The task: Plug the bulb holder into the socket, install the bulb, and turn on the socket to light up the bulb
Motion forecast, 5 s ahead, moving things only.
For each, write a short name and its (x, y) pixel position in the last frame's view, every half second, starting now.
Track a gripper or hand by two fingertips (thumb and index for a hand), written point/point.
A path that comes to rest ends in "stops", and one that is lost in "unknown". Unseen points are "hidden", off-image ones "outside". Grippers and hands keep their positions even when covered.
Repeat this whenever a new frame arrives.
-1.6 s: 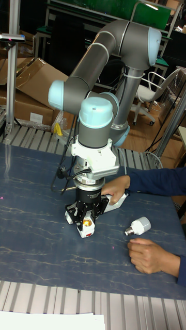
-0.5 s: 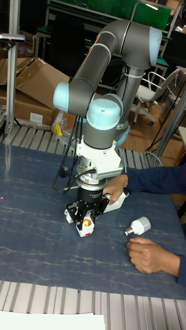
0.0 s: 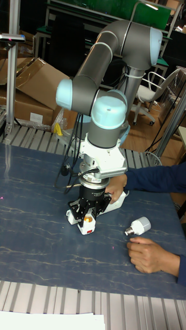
white light bulb: (139, 226) (139, 226) (139, 226) (139, 226) (139, 226) (139, 226) (139, 226) (139, 226) (134, 234) (125, 248) (117, 262)
white bulb holder with red switch: (87, 224) (87, 226) (87, 228) (87, 228) (87, 228) (88, 228) (88, 228) stops
white power strip: (96, 206) (97, 208) (97, 209) (97, 209) (98, 209) (98, 209) (98, 209) stops
black two-finger gripper: (81, 226)/(96, 220) (81, 229)/(96, 222) (81, 231)/(96, 224) (82, 231)/(98, 224) (82, 231)/(101, 224) (82, 232)/(104, 224) (85, 236)/(101, 231) (89, 241)/(96, 239) (89, 244)/(91, 243) (85, 245)/(88, 244) (82, 246)/(85, 245)
hand on the left: (110, 203)/(102, 192) (111, 205)/(103, 194) (111, 206)/(104, 195) (113, 206)/(106, 195) (116, 205)/(110, 195) (119, 204)/(113, 194) (121, 203)/(115, 195) (123, 202)/(116, 195) stops
hand on the right: (130, 240)/(129, 247) (130, 240)/(129, 247) (130, 240)/(129, 248) (130, 240)/(129, 248) (130, 241)/(129, 248) (130, 241)/(129, 248) (131, 241)/(130, 248) (131, 240)/(130, 248) (129, 244)/(126, 249) (125, 249)/(120, 250) (121, 255)/(113, 251)

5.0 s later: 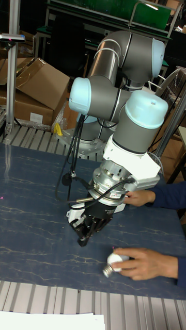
white light bulb: (117, 262) (112, 258) (108, 253) (111, 246) (114, 241) (119, 233) (121, 232) (120, 237) (117, 240) (112, 240) (106, 240)
white bulb holder with red switch: (87, 227) (84, 223) (81, 220) stops
white power strip: (97, 210) (96, 207) (94, 205) stops
black two-finger gripper: (82, 246)/(85, 245) (91, 247)/(94, 246) (100, 248)/(103, 247) (101, 245)/(104, 244) (102, 243)/(105, 242) (103, 243)/(106, 241) (104, 242)/(107, 241) (105, 241)/(108, 240) (104, 240)/(109, 238) (101, 240)/(110, 236) (98, 240)/(111, 234)
hand on the left: (123, 201)/(117, 195) (123, 202)/(114, 194) (123, 204)/(111, 193) (123, 204)/(110, 193) (122, 204)/(110, 193) (122, 204)/(110, 193) (122, 204)/(110, 193) stops
hand on the right: (121, 255)/(113, 251) (117, 253)/(109, 250) (114, 251)/(105, 248) (118, 243)/(110, 240) (121, 237)/(114, 234) (123, 233)/(116, 232) (124, 236)/(115, 236) (124, 244)/(112, 245) (122, 249)/(108, 250) (116, 249)/(102, 251) (111, 250)/(96, 252)

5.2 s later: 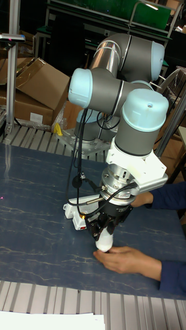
white light bulb: (104, 240) (110, 236) (116, 231) (117, 227) (118, 225) (118, 224) (118, 224) (118, 228) (117, 232) (117, 236) (119, 239)
black two-finger gripper: (96, 240)/(111, 234) (98, 238)/(111, 233) (101, 236)/(111, 232) (97, 238)/(120, 228) (100, 236)/(116, 228) (105, 232)/(109, 231) (104, 233)/(114, 229) (104, 235)/(120, 230) (105, 237)/(125, 231) (107, 239)/(130, 232) (106, 245)/(130, 238)
hand on the right: (108, 250)/(94, 253) (114, 245)/(100, 247) (119, 241)/(107, 242) (121, 237)/(109, 237) (121, 235)/(110, 235) (121, 234)/(110, 234) (121, 234)/(109, 234) (120, 238)/(108, 238) (120, 242)/(106, 242) (119, 246)/(104, 246) (120, 249)/(105, 247)

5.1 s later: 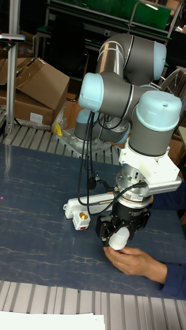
white light bulb: (119, 240) (116, 240) (113, 241) (109, 240) (102, 233) (101, 226) (100, 220) (98, 215) (97, 218) stops
white bulb holder with red switch: (81, 221) (81, 221) (81, 221) (81, 221) (82, 222) (84, 225) (86, 228) (88, 231) stops
white power strip: (94, 205) (94, 205) (94, 205) (94, 205) (94, 206) (95, 208) (96, 211) (97, 213) stops
black two-finger gripper: (105, 246)/(130, 240) (104, 246)/(126, 240) (102, 247)/(123, 241) (99, 246)/(118, 239) (92, 238)/(112, 232) (91, 231)/(110, 226) (90, 225)/(109, 219) (88, 220)/(107, 215) (87, 223)/(106, 218) (88, 224)/(105, 217) (90, 225)/(104, 215)
hand on the left: (121, 204)/(107, 193) (121, 204)/(108, 193) (121, 204)/(108, 193) (121, 204)/(108, 193) (121, 204)/(110, 193) (121, 204)/(113, 192) (120, 205)/(116, 192) (120, 205)/(118, 192) (120, 206)/(117, 192) (120, 207)/(117, 194) (119, 208)/(116, 195)
hand on the right: (120, 250)/(105, 248) (117, 250)/(102, 249) (114, 251)/(99, 249) (114, 248)/(101, 248) (120, 233)/(116, 238) (114, 234)/(103, 240) (108, 235)/(91, 241) (102, 235)/(81, 243) (102, 236)/(81, 243) (100, 235)/(80, 243) (98, 234)/(80, 241)

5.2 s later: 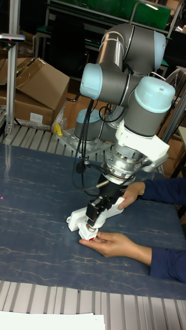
white light bulb: (98, 219) (97, 216) (96, 214) (95, 214) (95, 214) (95, 215) (94, 217) (94, 218) (94, 219) stops
black two-finger gripper: (91, 226)/(104, 215) (92, 224)/(101, 213) (93, 223)/(98, 211) (94, 223)/(97, 210) (94, 223)/(96, 211) (94, 224)/(95, 212) (95, 226)/(93, 214) (95, 227)/(93, 215) (96, 228)/(93, 216) stops
hand on the left: (119, 208)/(116, 196) (119, 208)/(114, 195) (119, 207)/(113, 195) (119, 206)/(112, 195) (119, 206)/(111, 196) (119, 206)/(111, 196) (119, 207)/(112, 197) stops

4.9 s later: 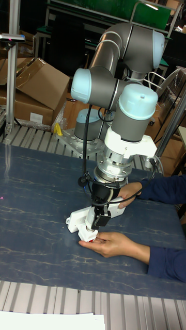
black two-finger gripper: (94, 229)/(93, 216) (94, 229)/(93, 216) (94, 229)/(93, 216) (92, 229)/(95, 216) (91, 228)/(97, 216) (89, 228)/(99, 216) (88, 227)/(100, 216) (87, 225)/(101, 216) (86, 224)/(102, 216) (86, 223)/(102, 216) (85, 222)/(103, 215)

